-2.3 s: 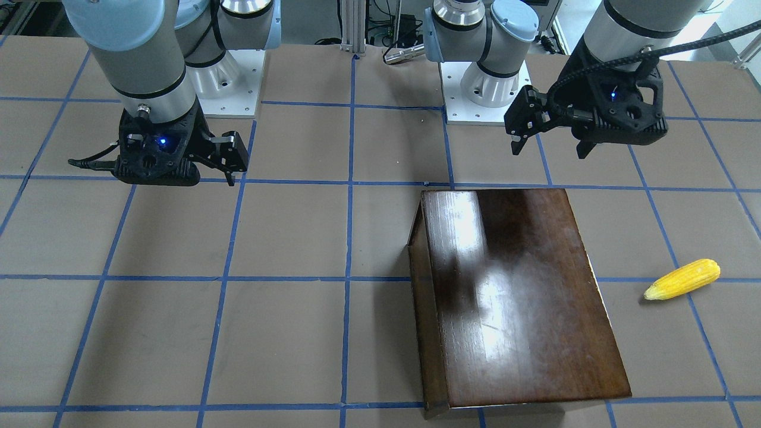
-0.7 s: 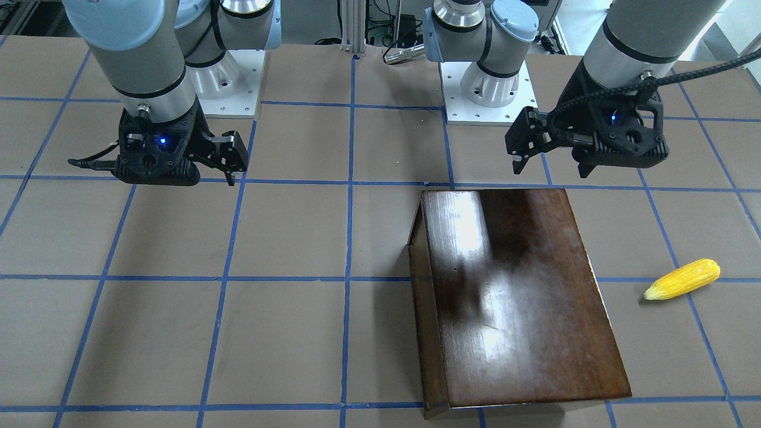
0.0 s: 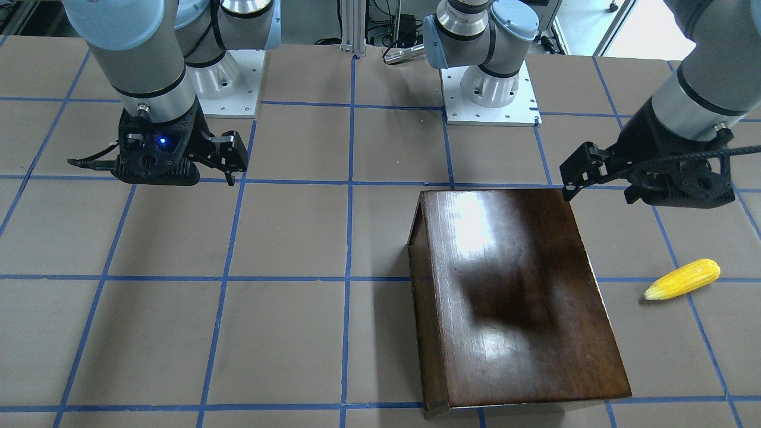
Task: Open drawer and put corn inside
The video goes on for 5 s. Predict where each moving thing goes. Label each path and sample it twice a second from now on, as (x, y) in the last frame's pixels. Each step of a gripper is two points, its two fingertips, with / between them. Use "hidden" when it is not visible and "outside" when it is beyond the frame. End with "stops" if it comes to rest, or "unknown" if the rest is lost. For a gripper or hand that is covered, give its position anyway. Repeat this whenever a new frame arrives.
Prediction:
robot's left gripper: (623, 199)/(567, 196) (663, 219)/(614, 215) (672, 251)/(626, 243) (661, 274)/(621, 266) (650, 290)/(613, 284) (634, 293)/(600, 289) (624, 291)/(591, 288) (619, 292)/(586, 288) (614, 292)/(582, 288) (616, 294)/(583, 290) (623, 297)/(589, 293)

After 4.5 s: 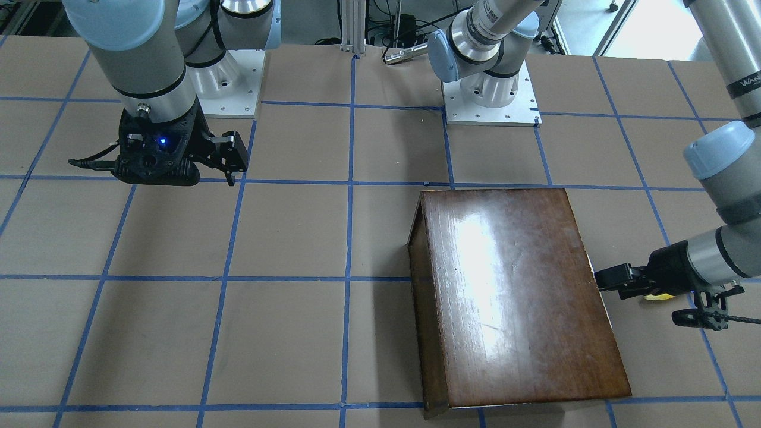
wooden drawer with white handle: hidden (537, 295) (546, 295) (556, 295) (567, 294) (577, 294) (584, 293) (589, 292) (595, 292) (601, 291) (601, 291)
robot's left gripper: (616, 294)/(583, 290) (622, 297)/(589, 293) (630, 298)/(596, 295) (639, 297)/(605, 294) (651, 295)/(615, 294) (661, 293)/(625, 292) (668, 290)/(633, 290) (670, 290)/(635, 288) (673, 289)/(638, 287) (680, 287)/(646, 285) (684, 286)/(649, 284)

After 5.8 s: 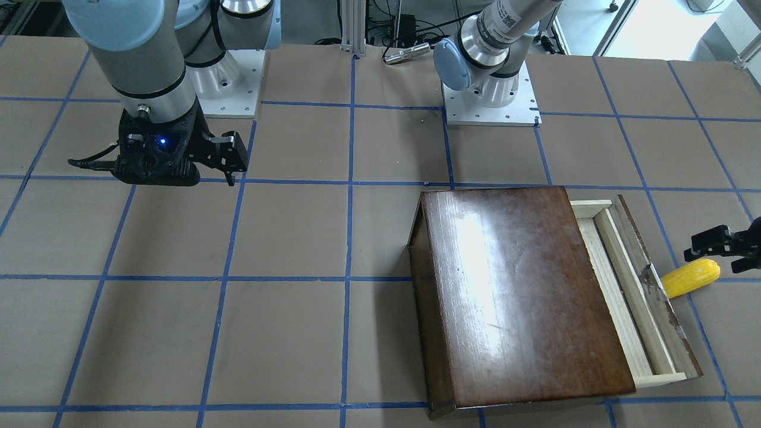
yellow corn cob: (683, 279) (683, 279) (683, 279) (683, 279) (683, 279) (684, 280) (693, 281) (702, 283) (714, 283) (747, 276) (713, 271)
robot's left gripper: (729, 269)/(685, 258) (731, 267)/(689, 246) (723, 277)/(683, 249) (711, 283)/(679, 249) (704, 291)/(677, 257) (695, 293)/(676, 267) (689, 287)/(681, 277) (694, 286)/(686, 277) (727, 283)/(716, 273) (760, 268)/(746, 260) (729, 263)/(713, 258)

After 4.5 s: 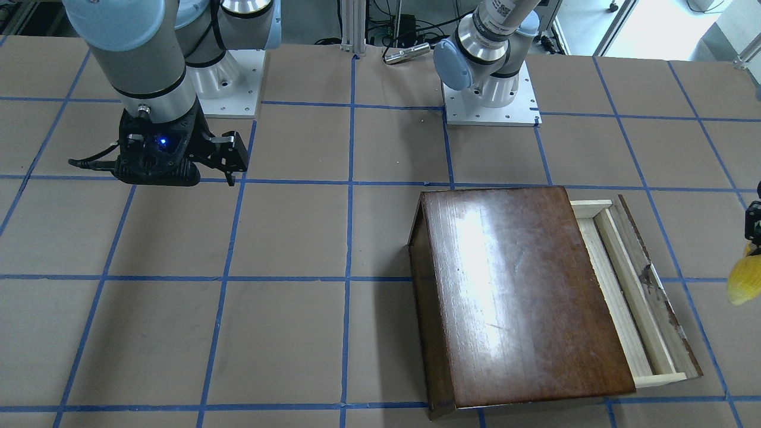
yellow corn cob: (748, 276) (714, 271) (681, 266) (656, 264) (637, 265) (626, 266) (624, 269) (613, 276) stops
robot's left gripper: outside/(746, 260) (731, 264)/(715, 258) (683, 255)/(668, 253) (646, 255)/(632, 255) (625, 254)/(612, 255) (625, 257)/(612, 257) (629, 258)/(611, 259) (657, 248)/(612, 251) (662, 215)/(610, 218) (582, 175)/(522, 171) (553, 155)/(494, 149)

